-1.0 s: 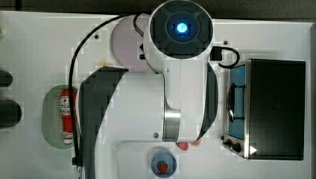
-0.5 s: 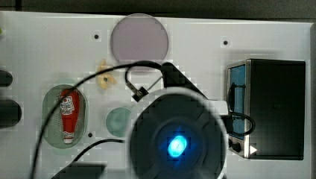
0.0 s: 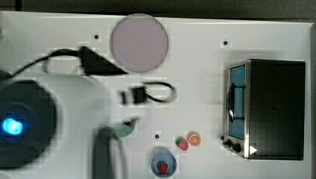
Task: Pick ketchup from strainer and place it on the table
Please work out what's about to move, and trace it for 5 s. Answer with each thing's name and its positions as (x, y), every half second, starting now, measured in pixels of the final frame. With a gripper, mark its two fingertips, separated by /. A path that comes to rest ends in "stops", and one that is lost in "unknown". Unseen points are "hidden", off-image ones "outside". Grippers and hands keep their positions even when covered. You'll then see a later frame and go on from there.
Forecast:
red ketchup bottle: hidden (69, 114) (69, 114) (69, 114) (69, 114) (70, 114) (71, 114) (66, 116) (55, 115) (62, 112) hidden
gripper: (127, 107)/(95, 87) (66, 114)/(35, 107) (40, 128)/(11, 129) (59, 119)/(34, 120) (68, 117)/(45, 117) (76, 116)/(55, 116) (74, 115)/(60, 115) (70, 121)/(55, 119) (52, 120)/(34, 118) (80, 108)/(62, 107) (144, 82)/(125, 80)

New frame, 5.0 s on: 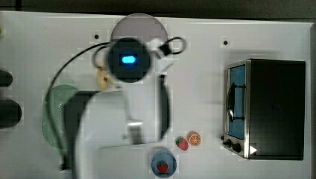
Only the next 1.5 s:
gripper: (150, 82)/(131, 79) (194, 94)/(177, 89) (181, 106)/(166, 102) (176, 106)/(155, 101)

